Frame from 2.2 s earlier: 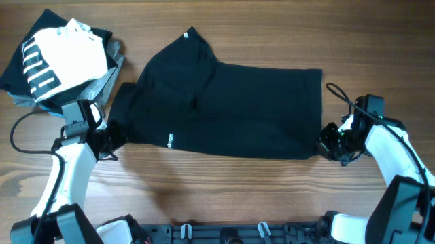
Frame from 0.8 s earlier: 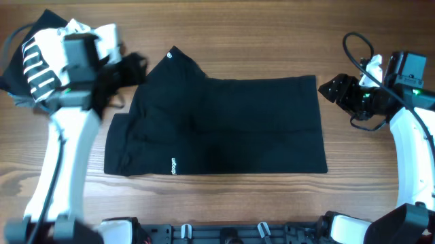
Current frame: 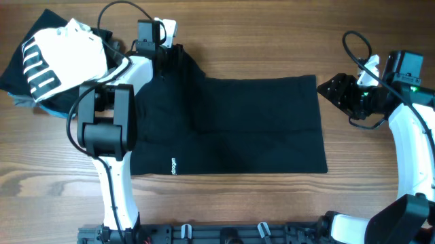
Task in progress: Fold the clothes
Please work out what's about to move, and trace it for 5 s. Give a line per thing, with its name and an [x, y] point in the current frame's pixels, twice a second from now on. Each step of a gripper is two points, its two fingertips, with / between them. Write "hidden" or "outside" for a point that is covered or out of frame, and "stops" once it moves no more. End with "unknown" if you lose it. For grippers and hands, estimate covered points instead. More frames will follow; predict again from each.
black t-shirt: [213, 124] [216, 126] [218, 129] [219, 130] [219, 138] [216, 143] [214, 144] [212, 144] [211, 144] [221, 142] [227, 140]
robot's left gripper: [169, 49]/[183, 52] [172, 56]/[172, 56] [163, 72]/[163, 72] [162, 83]/[162, 83] [139, 109]/[139, 109] [141, 132]/[141, 132] [134, 146]/[149, 144] [137, 143]/[155, 140] [141, 148]/[158, 144] [132, 113]/[151, 109] [128, 108]/[148, 103]
robot's right gripper: [318, 89]/[332, 100] [327, 76]/[343, 86] [314, 73]/[333, 79] [304, 78]/[306, 79] [332, 90]/[332, 90] [324, 126]/[325, 126] [317, 134]/[339, 146] [320, 131]/[341, 150] [301, 144]/[305, 148] [343, 120]/[344, 120] [283, 119]/[284, 120]

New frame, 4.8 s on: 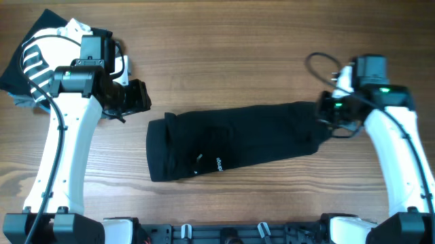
black t-shirt: [231, 140] [220, 141] [220, 141] [220, 141] [220, 141] [223, 141] [228, 142] [217, 145] [209, 131] [220, 140] [222, 140]
robot's left gripper: [128, 107]/[148, 103] [128, 108]/[149, 103] [127, 108]/[149, 103] [126, 108]/[149, 103] [141, 135]/[170, 127] [167, 140]/[188, 136] [181, 143]/[194, 143] [170, 150]/[171, 150] [192, 120]/[192, 120] [214, 137]/[244, 144] [206, 112]/[206, 112]
robot's right gripper: [316, 115]/[317, 115] [252, 130]/[254, 130] [269, 122]/[271, 122] [222, 108]/[222, 108] [245, 125]/[248, 126] [263, 139]/[269, 140] [264, 148]/[270, 149] [269, 155]/[271, 156] [268, 139]/[275, 140] [273, 133]/[286, 136] [271, 132]/[287, 135]

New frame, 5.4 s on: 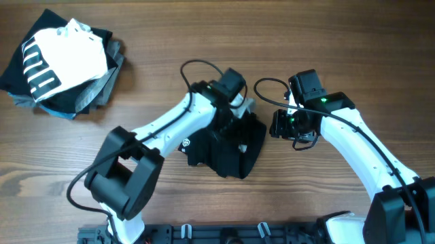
black t-shirt: [224, 140] [223, 139] [224, 127] [228, 118] [232, 116] [173, 67] [109, 52] [71, 62] [73, 64] stops
robot's left gripper: [247, 143]/[247, 143] [209, 146]/[218, 146] [203, 137]/[203, 137] [182, 128]/[207, 116] [221, 115]/[228, 111] [190, 100]/[191, 99] [73, 47]/[74, 46] [51, 98]/[54, 69] [101, 93]/[132, 89] [141, 108]/[176, 125] [140, 108]/[175, 125]
robot's right gripper: [271, 131]/[287, 134] [248, 126]/[250, 126] [249, 134]/[250, 134] [250, 135]/[250, 135] [249, 135]/[250, 135] [259, 128]/[261, 127] [262, 123]/[264, 123] [263, 127]/[266, 127] [262, 110]/[265, 110] [278, 106]/[315, 95] [271, 97]/[302, 104]

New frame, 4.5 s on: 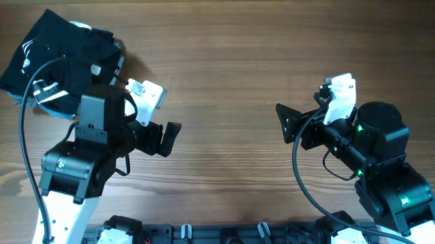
robot's left gripper: [141, 108]/[176, 125] [140, 108]/[175, 125] [139, 108]/[175, 125] [139, 108]/[175, 125] [139, 108]/[175, 125] [118, 109]/[158, 122] [93, 126]/[136, 129] [109, 127]/[146, 130] stops
robot's right gripper: [278, 106]/[315, 95] [271, 97]/[302, 104] [282, 98]/[319, 84] [281, 135]/[313, 121] [278, 138]/[309, 126] stops

